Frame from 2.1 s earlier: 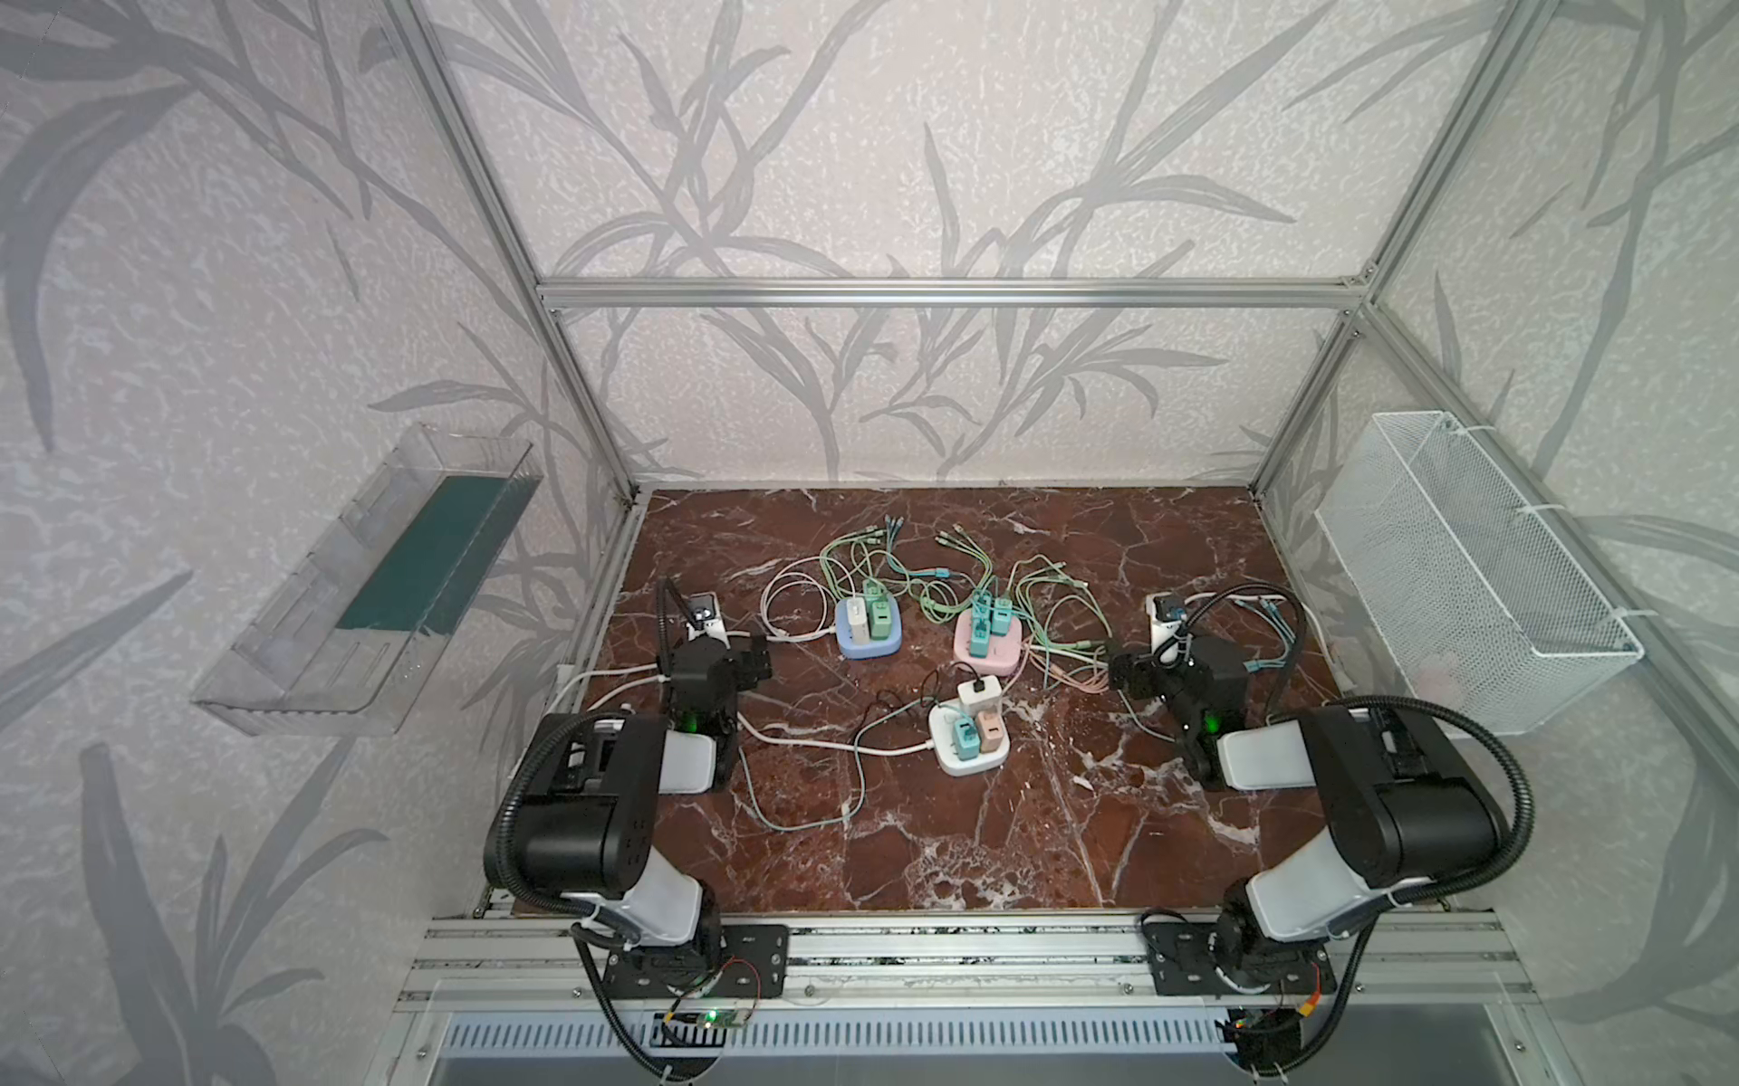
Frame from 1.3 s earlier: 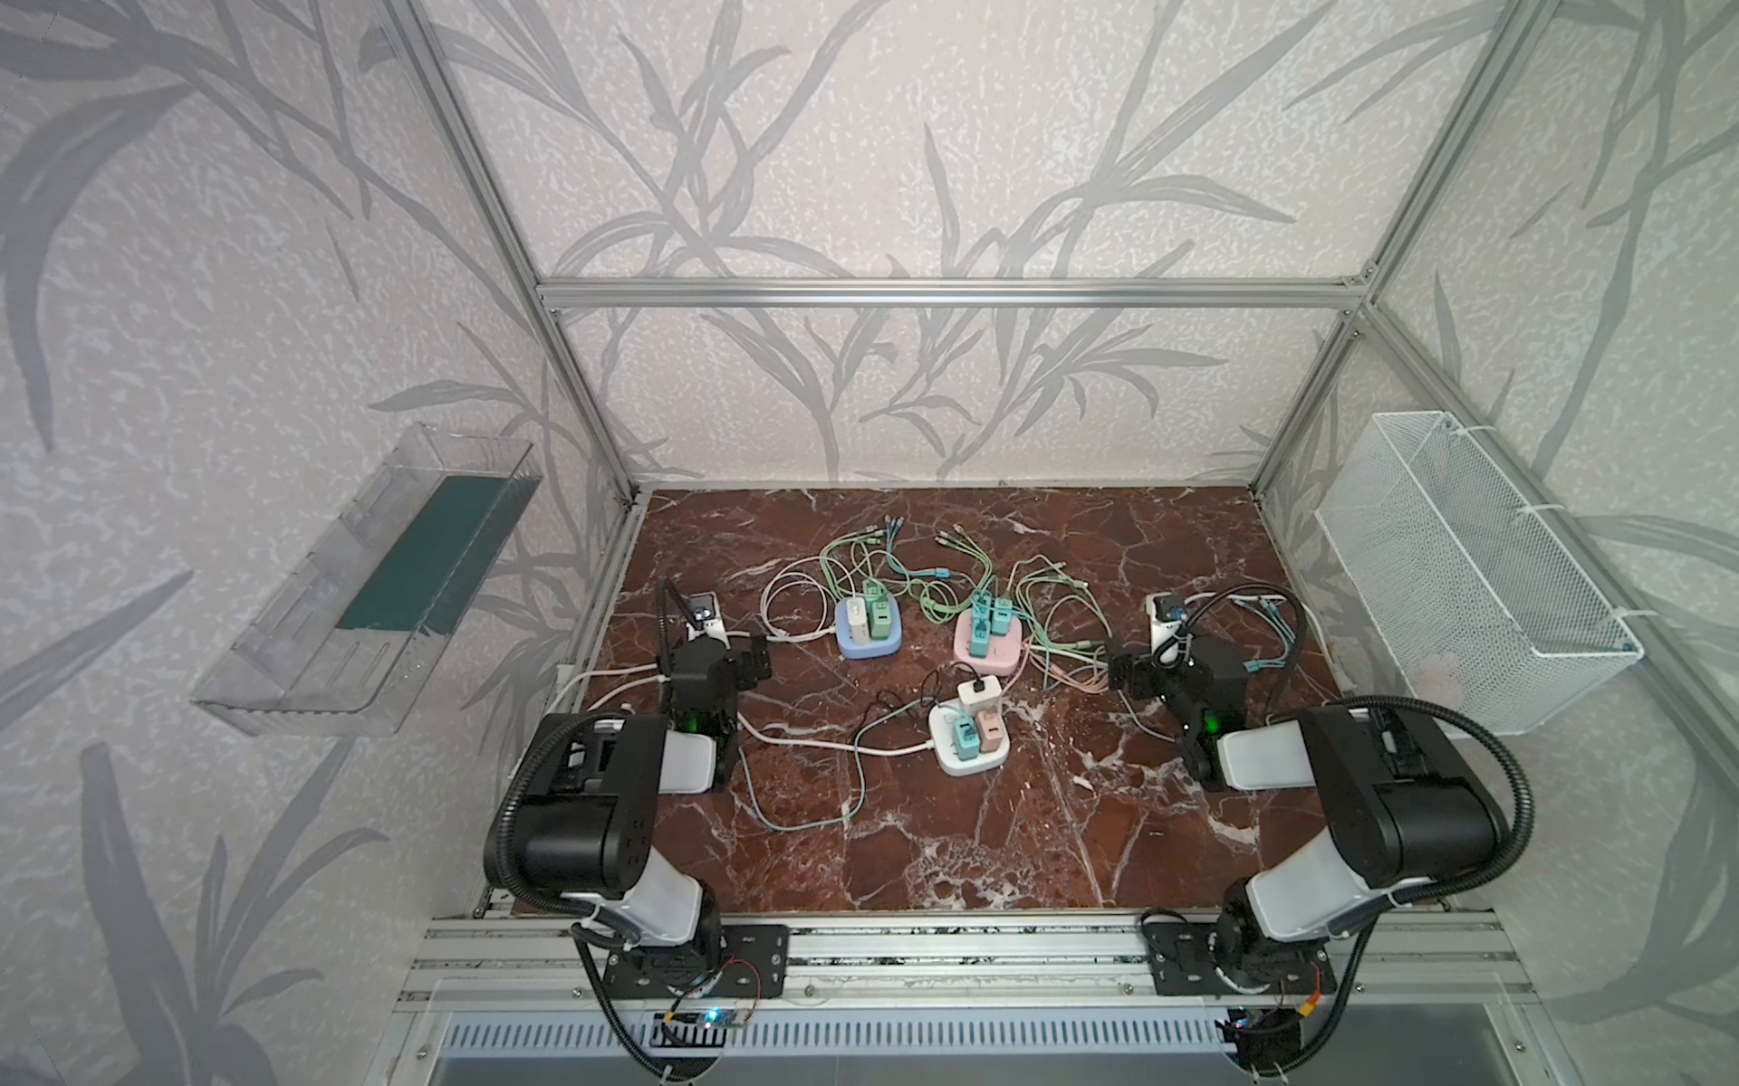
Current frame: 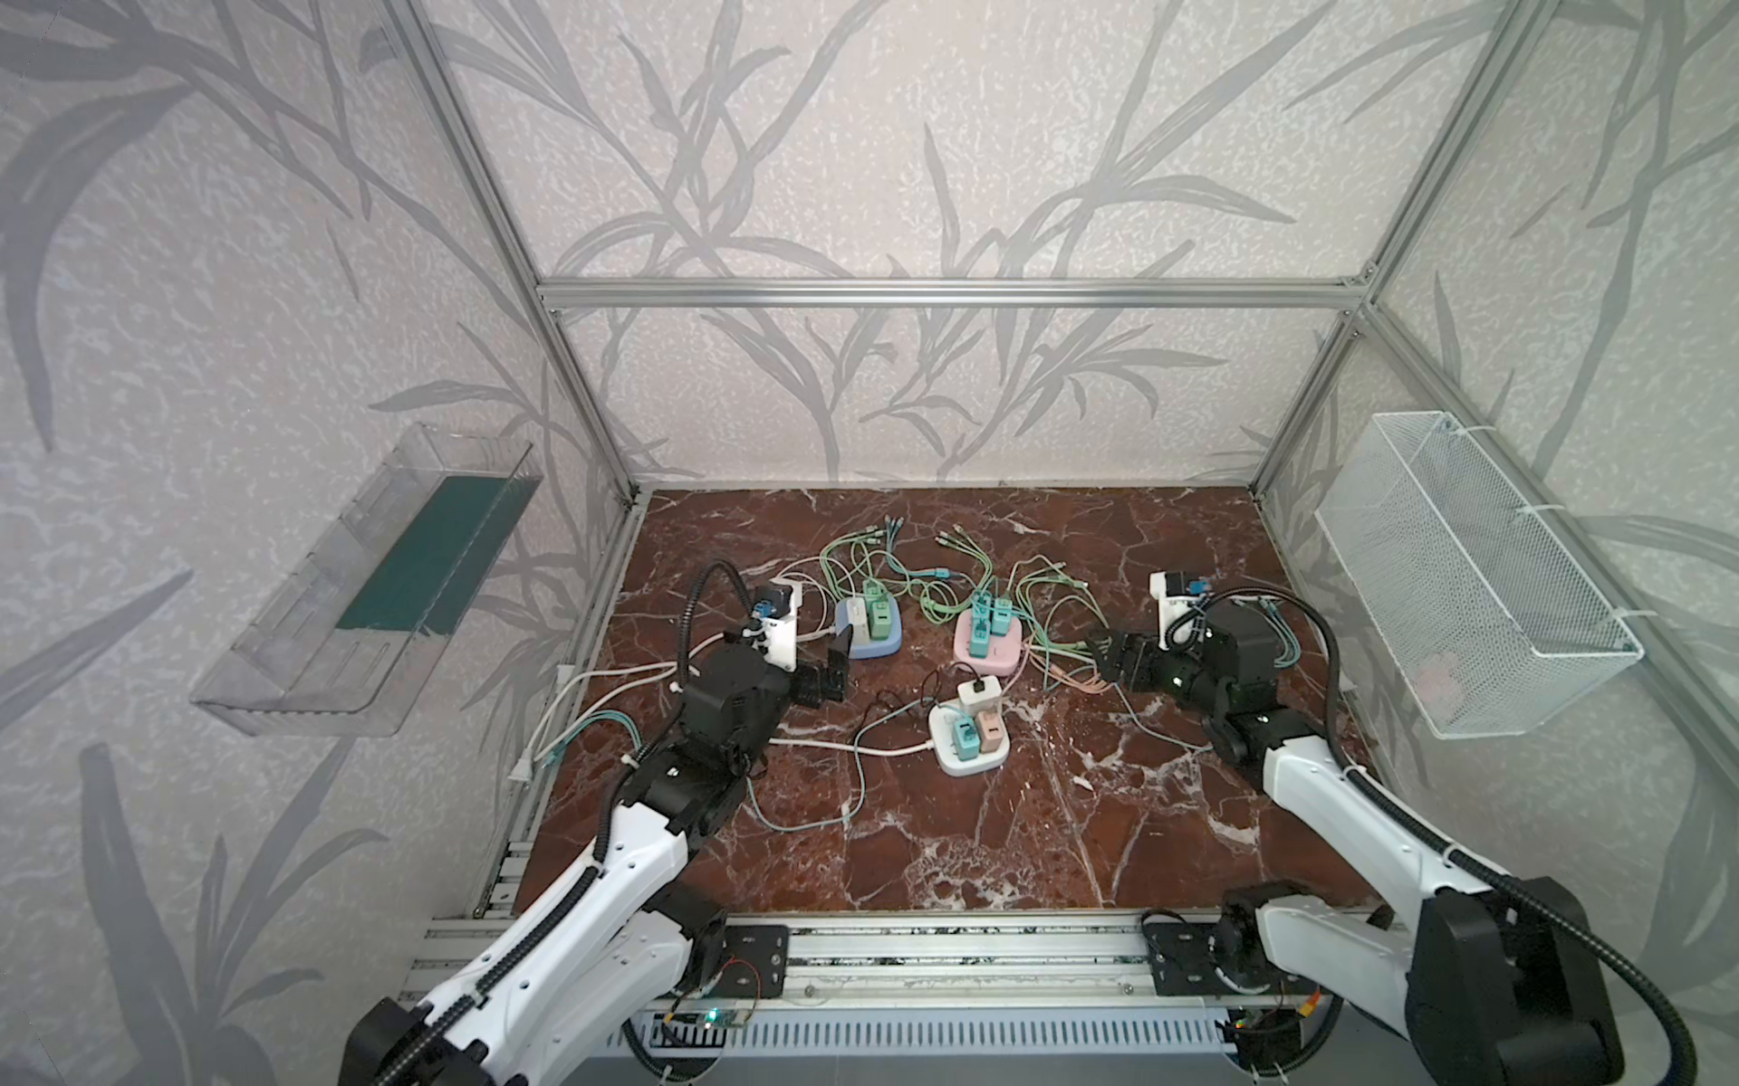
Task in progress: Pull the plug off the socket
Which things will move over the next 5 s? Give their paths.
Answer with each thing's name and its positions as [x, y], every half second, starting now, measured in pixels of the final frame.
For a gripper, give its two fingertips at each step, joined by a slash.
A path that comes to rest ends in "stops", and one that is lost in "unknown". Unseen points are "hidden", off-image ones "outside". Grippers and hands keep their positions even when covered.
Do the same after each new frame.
robot's left gripper: [781, 613]/[850, 630] [876, 687]/[923, 722] [929, 748]/[952, 775] [949, 740]/[970, 767] [949, 725]/[972, 754] [961, 722]/[981, 749] [969, 729]/[986, 752] [977, 725]/[994, 747] stops
robot's right gripper: [1085, 634]/[1125, 636] [1045, 710]/[1079, 707] [1018, 738]/[1042, 737] stops

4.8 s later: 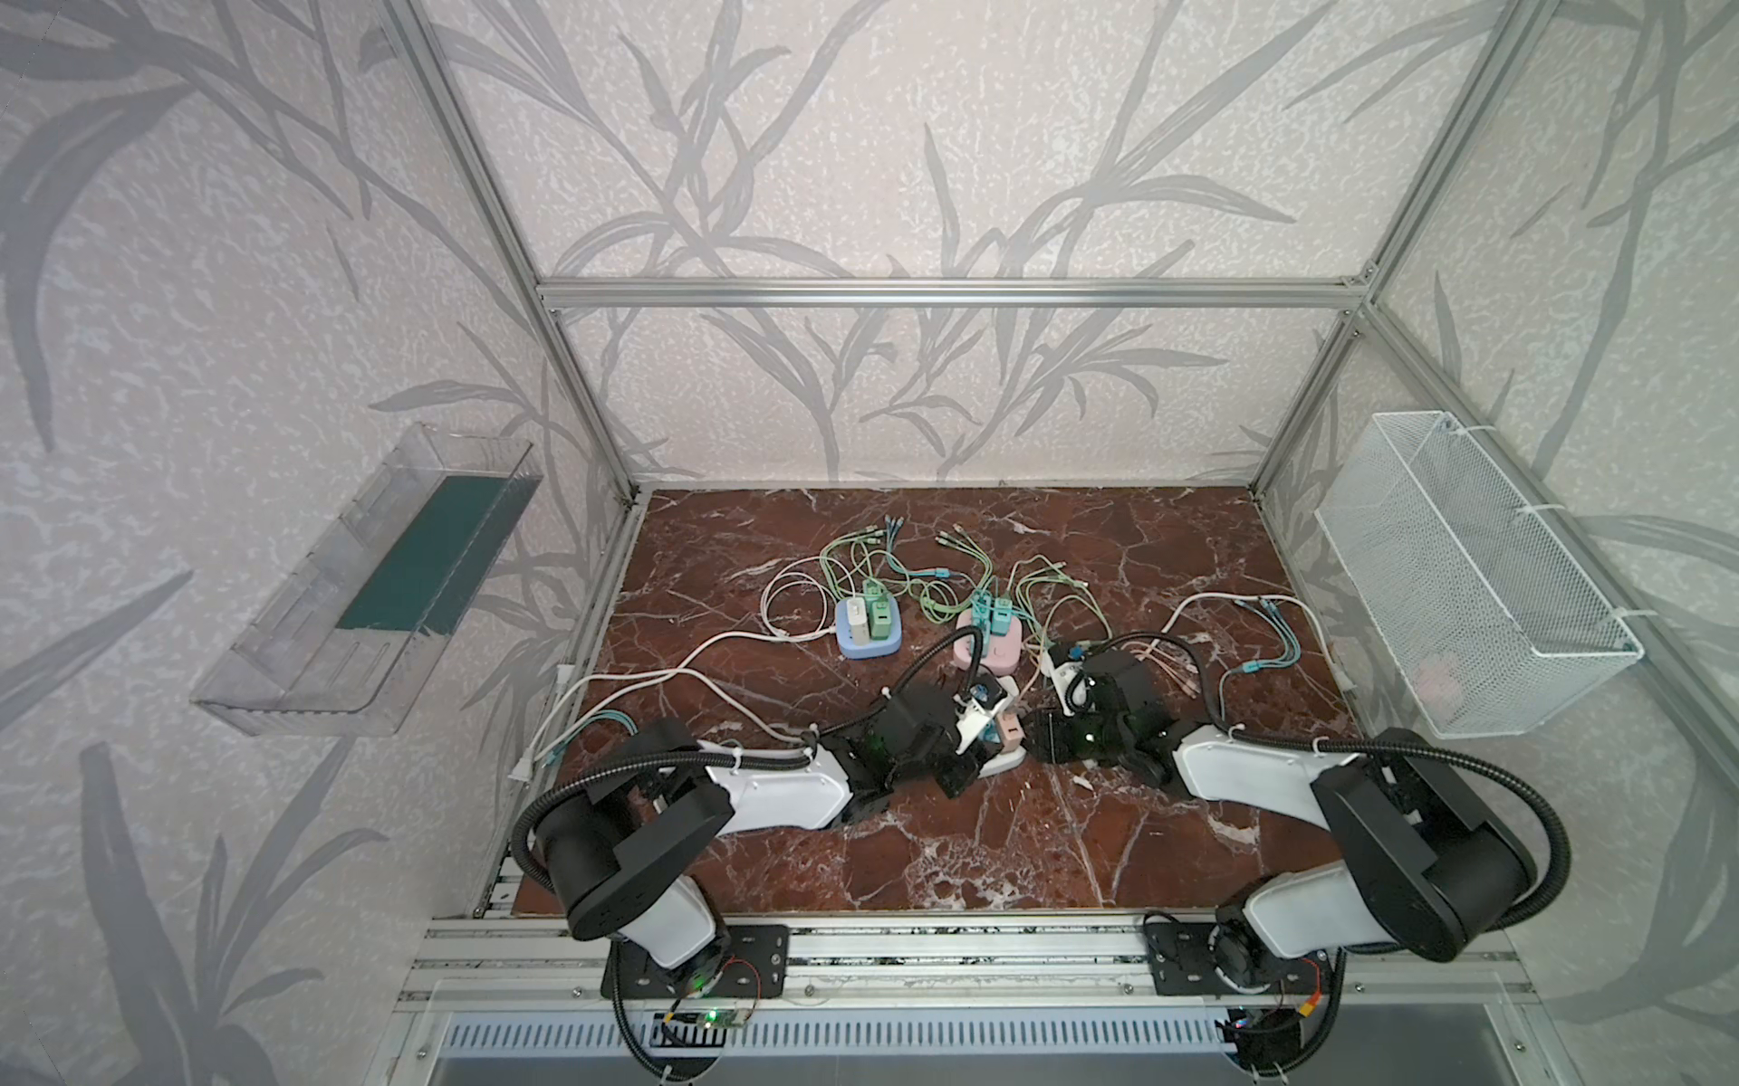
teal plug: [986, 733] [985, 735] [983, 732] [981, 731] [983, 715] [984, 709] [948, 708] [902, 706] [893, 710] [885, 714] [880, 717]
robot's left gripper: [983, 727]/[1000, 749] [980, 728]/[997, 749] [979, 729]/[996, 751] [978, 728]/[995, 750] [981, 711]/[998, 730] [984, 705]/[1001, 725] [951, 714]/[970, 733] [896, 691]/[919, 702] [857, 710]/[882, 716] stops

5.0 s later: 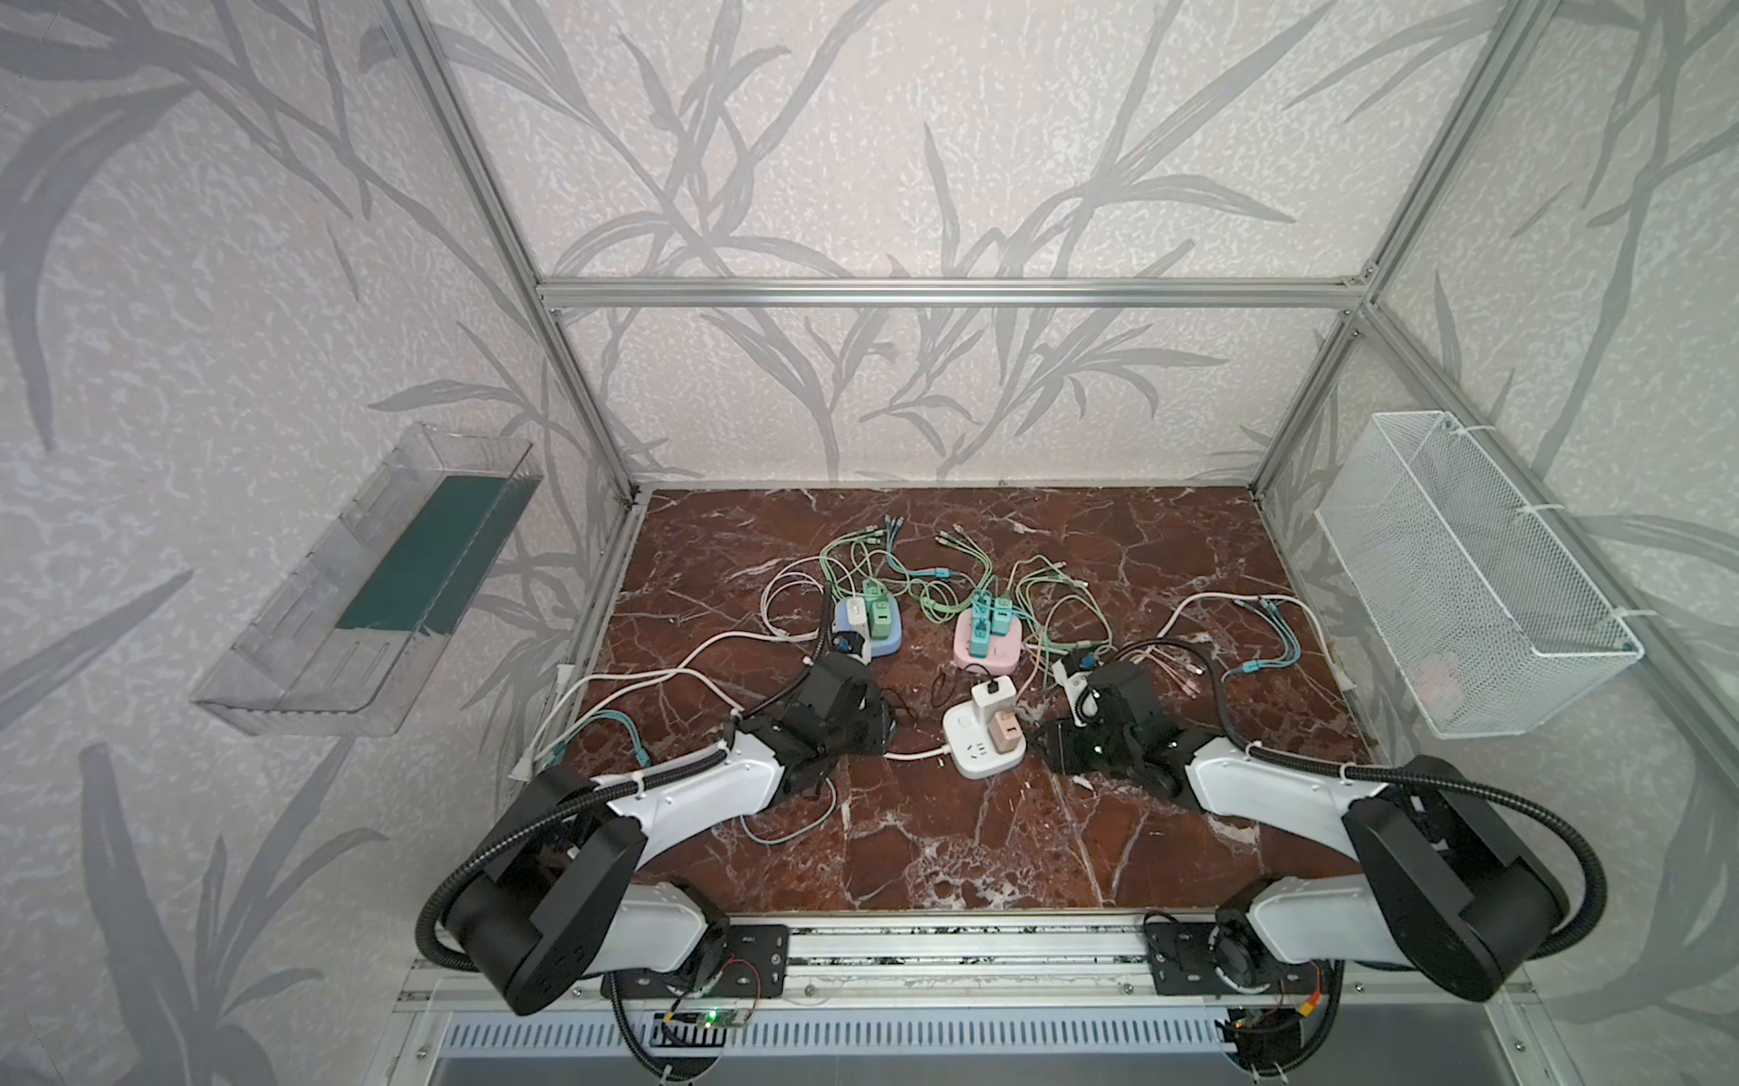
robot's left gripper: [865, 712]/[889, 713] [864, 714]/[889, 714] [860, 708]/[897, 708] [851, 700]/[895, 700] [866, 701]/[912, 708] [906, 720]/[941, 733] [926, 732]/[958, 747] [939, 726]/[971, 741] stops
robot's right gripper: [1031, 741]/[1054, 738] [1039, 737]/[1062, 733] [1042, 734]/[1066, 730] [1042, 735]/[1068, 729] [1043, 735]/[1071, 728] [1026, 742]/[1054, 731] [1003, 762]/[1033, 749] [996, 748]/[1026, 738] stops

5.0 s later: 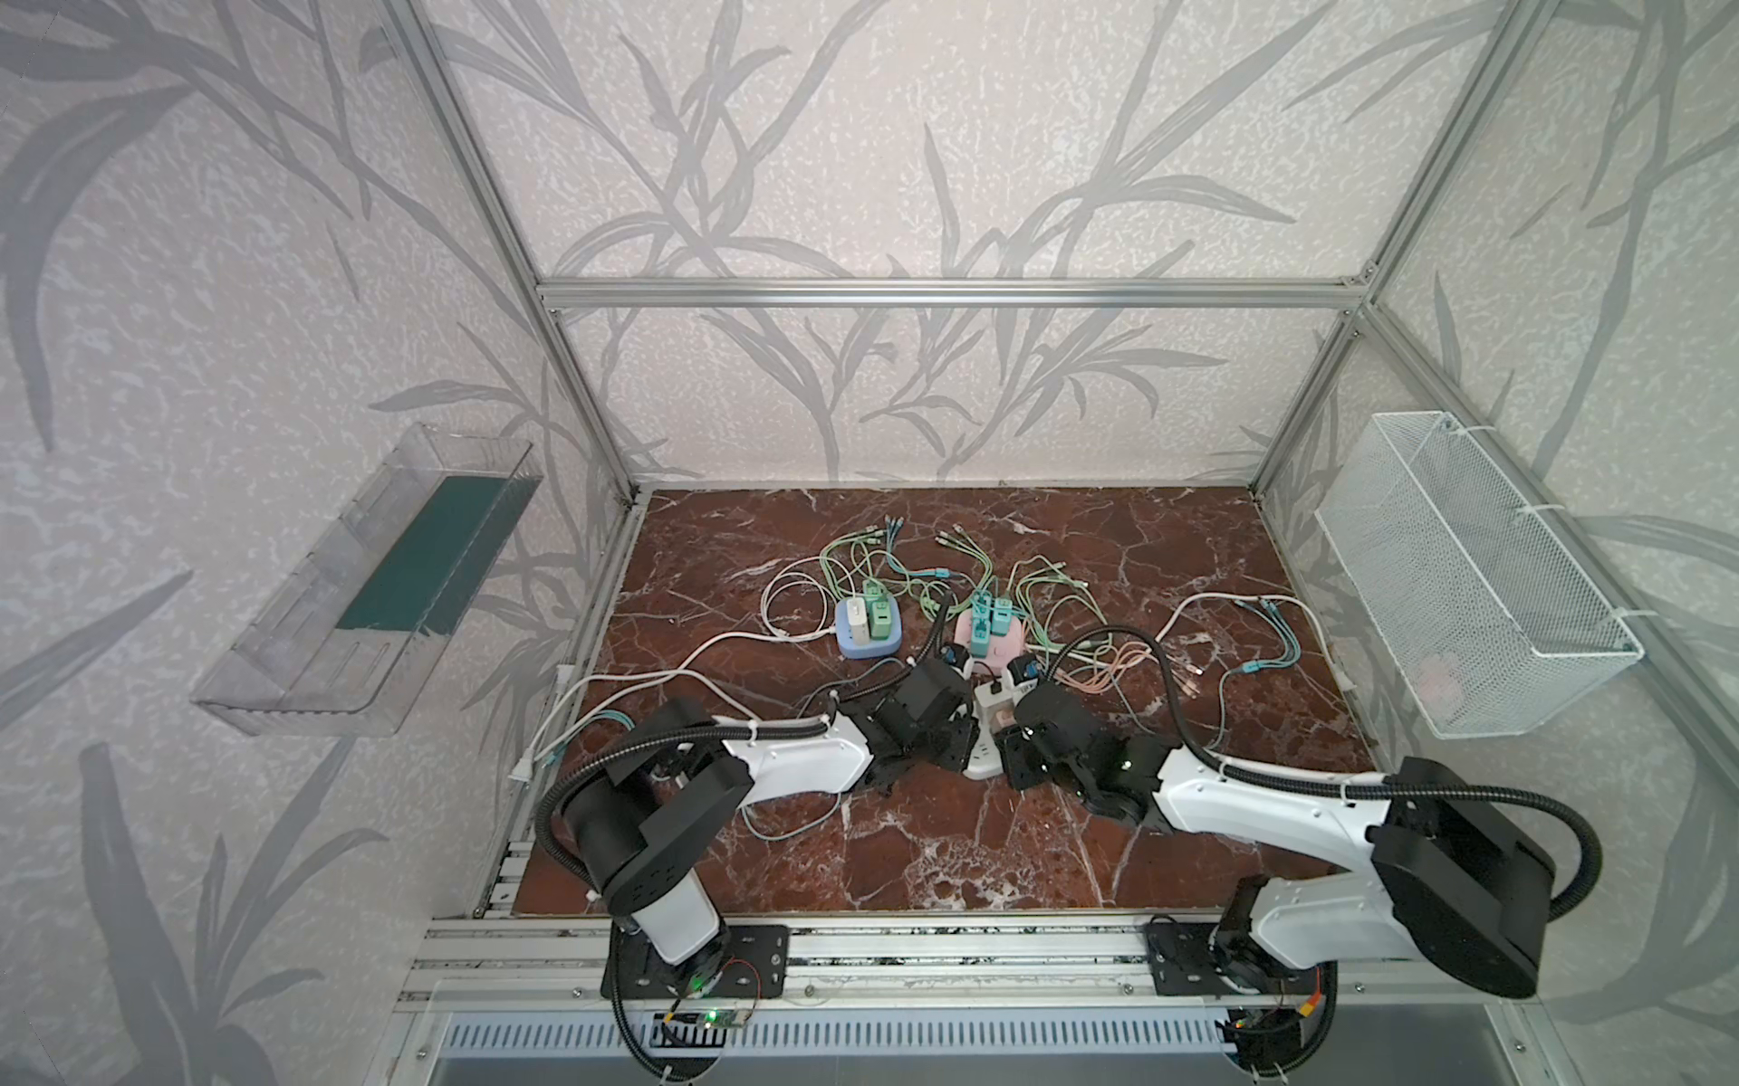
pink plug: [1005, 725] [1025, 720] [1044, 716] [1062, 728] [1077, 748] [1081, 753] [1081, 755] [1081, 755] [1081, 755] hidden hidden
robot's right gripper: [997, 738]/[1014, 732] [1000, 735]/[1018, 730] [1027, 730]/[1044, 725] [1062, 739]/[1078, 739] [1064, 753]/[1079, 755] [1068, 749]/[1082, 752] [1070, 755]/[1098, 764] [1085, 733]/[1132, 747] [1088, 728]/[1148, 738] [1060, 743]/[1124, 732] [1007, 738]/[1063, 713]

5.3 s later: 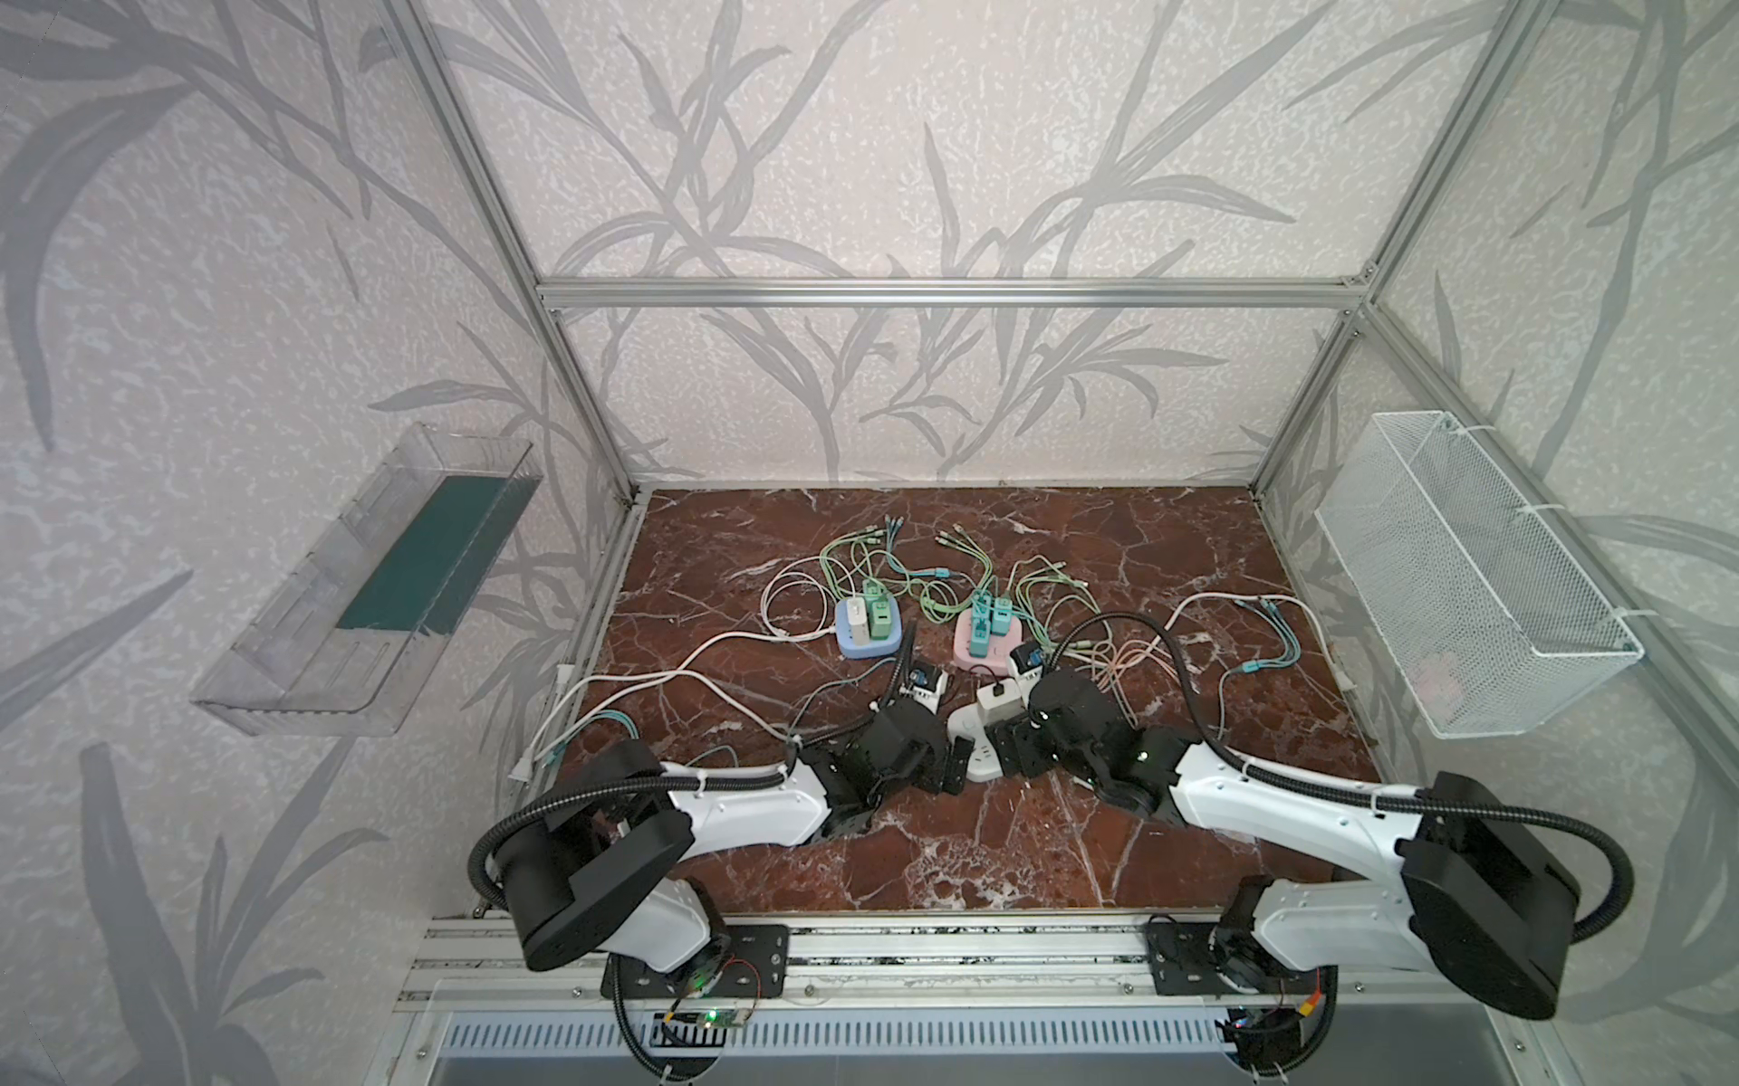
robot's left gripper: [914, 723]/[970, 744] [913, 725]/[969, 746] [916, 725]/[967, 740] [924, 729]/[971, 741] [934, 728]/[976, 738] [945, 728]/[984, 738] [948, 727]/[986, 737] [949, 727]/[986, 737] [951, 730]/[988, 740] [954, 739]/[990, 752] [958, 745]/[993, 761]
robot's right gripper: [988, 730]/[1040, 705] [977, 721]/[1024, 698] [978, 709]/[1013, 692] [980, 706]/[1014, 690] [981, 706]/[1015, 691] [986, 707]/[1021, 694] [989, 705]/[1024, 693] [995, 699]/[1031, 686] [1014, 696]/[1050, 681] [1036, 704]/[1072, 691] [1038, 715]/[1072, 700]

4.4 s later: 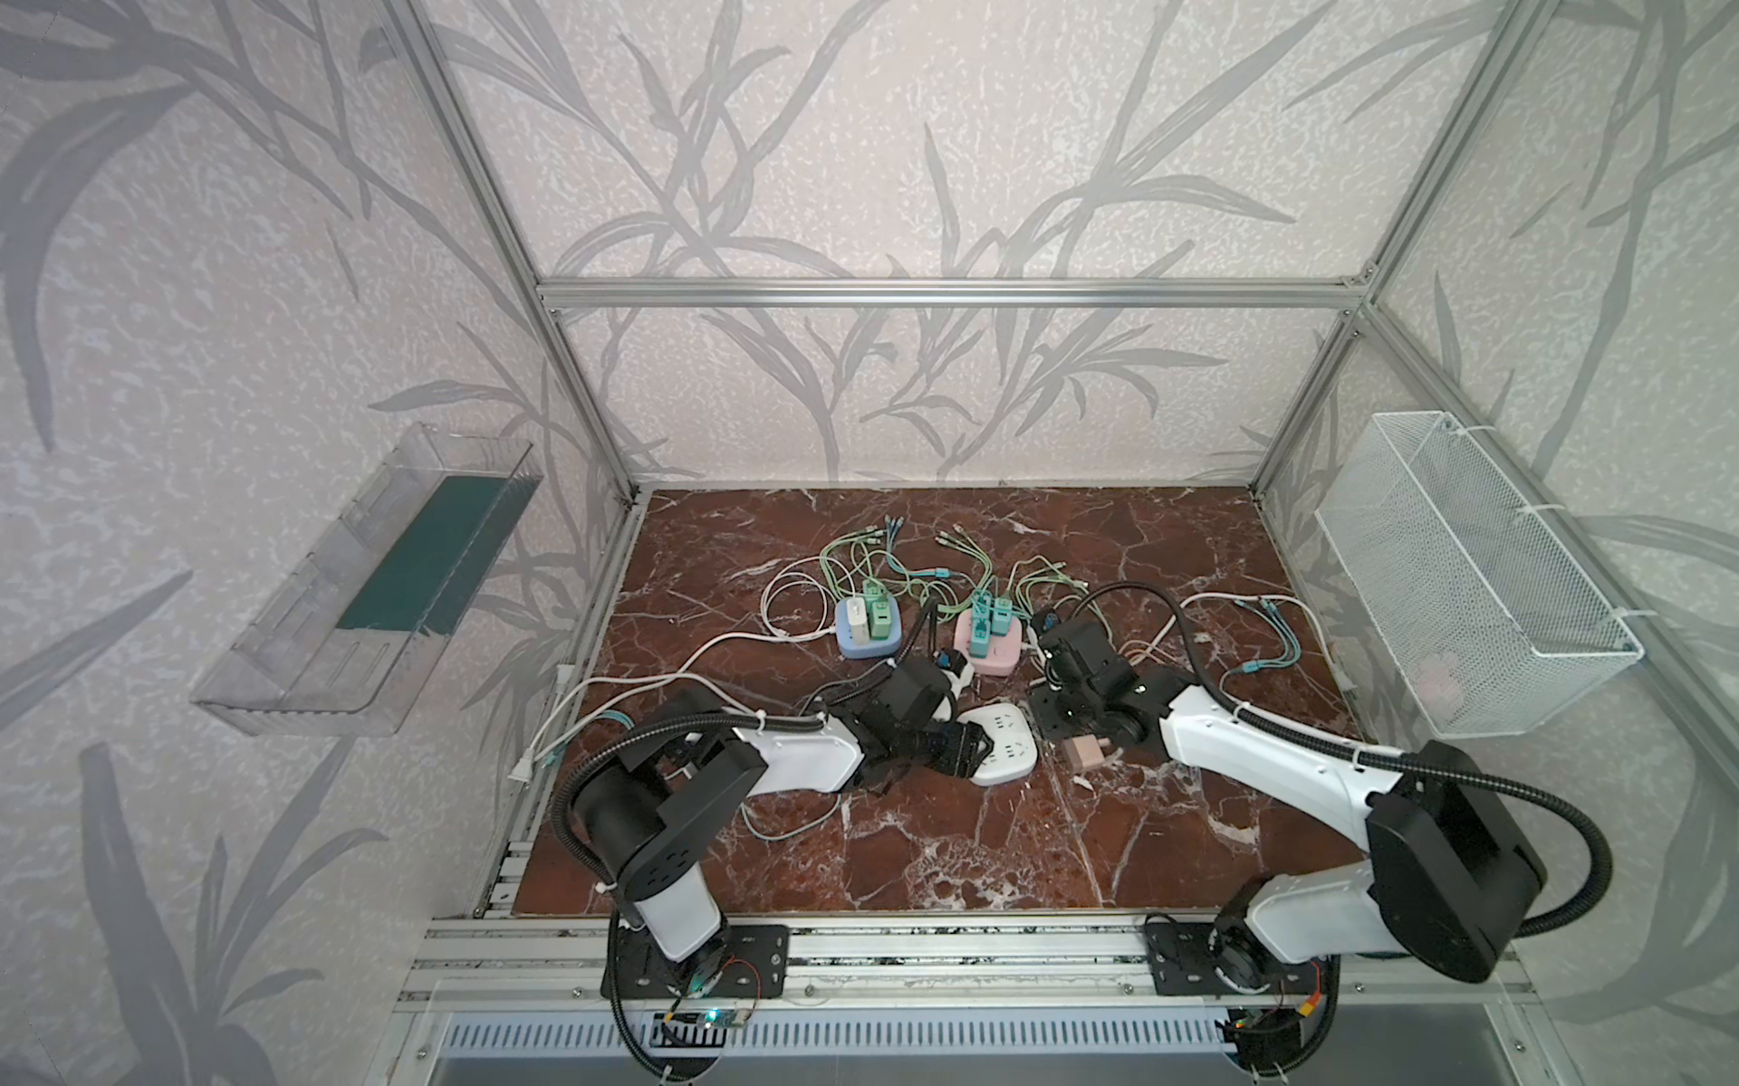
robot's left gripper: [955, 737]/[991, 750] [958, 744]/[993, 760] [958, 747]/[993, 764] [959, 734]/[998, 753] [945, 708]/[991, 729] [908, 695]/[967, 717] [847, 669]/[914, 678] [813, 651]/[870, 647] [832, 626]/[874, 622] [846, 616]/[876, 614] [852, 617]/[870, 616]
robot's right gripper: [1033, 703]/[1069, 689] [1036, 713]/[1071, 698] [1041, 718]/[1076, 703] [1038, 724]/[1072, 709] [1031, 728]/[1072, 710] [1025, 712]/[1075, 692] [1014, 702]/[1062, 682] [952, 680]/[990, 663] [908, 632]/[941, 624] [896, 626]/[927, 621] [896, 621]/[921, 617]

